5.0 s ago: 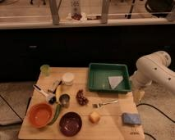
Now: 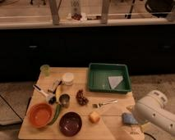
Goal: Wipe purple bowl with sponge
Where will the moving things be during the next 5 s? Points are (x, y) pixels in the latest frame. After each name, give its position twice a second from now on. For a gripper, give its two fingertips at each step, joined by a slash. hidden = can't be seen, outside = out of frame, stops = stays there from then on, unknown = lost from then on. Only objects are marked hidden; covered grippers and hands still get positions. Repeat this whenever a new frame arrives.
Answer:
robot's right gripper: (144, 131)/(129, 110) (143, 132)/(129, 112) (143, 133)/(129, 113) (143, 132)/(129, 113) (143, 132)/(130, 112) (144, 131)/(131, 112) (144, 131)/(131, 112) (144, 131)/(131, 112) (143, 131)/(131, 112) (142, 130)/(131, 113) (141, 129)/(132, 115)

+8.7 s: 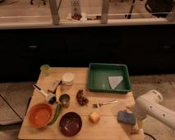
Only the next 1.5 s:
robot's right gripper: (141, 128)/(128, 109) (140, 129)/(130, 109) (137, 131)/(128, 110) (133, 130)/(125, 109)

